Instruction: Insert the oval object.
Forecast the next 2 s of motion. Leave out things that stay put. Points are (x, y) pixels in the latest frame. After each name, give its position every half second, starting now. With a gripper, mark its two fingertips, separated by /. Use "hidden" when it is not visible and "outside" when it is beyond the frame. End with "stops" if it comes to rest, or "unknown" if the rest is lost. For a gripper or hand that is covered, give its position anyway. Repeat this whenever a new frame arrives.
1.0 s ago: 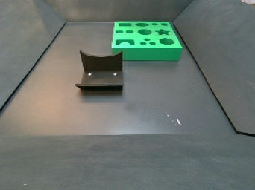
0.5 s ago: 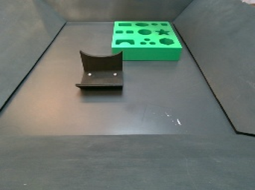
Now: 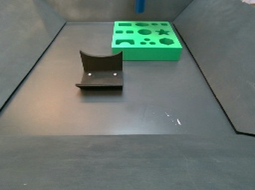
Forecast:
blue oval peg: (140, 4) (141, 9) (142, 13) (142, 16) (143, 19)
robot gripper: outside (145, 4)/(137, 2) (145, 10)/(139, 7) (144, 14)/(141, 11) (144, 19)/(143, 16)

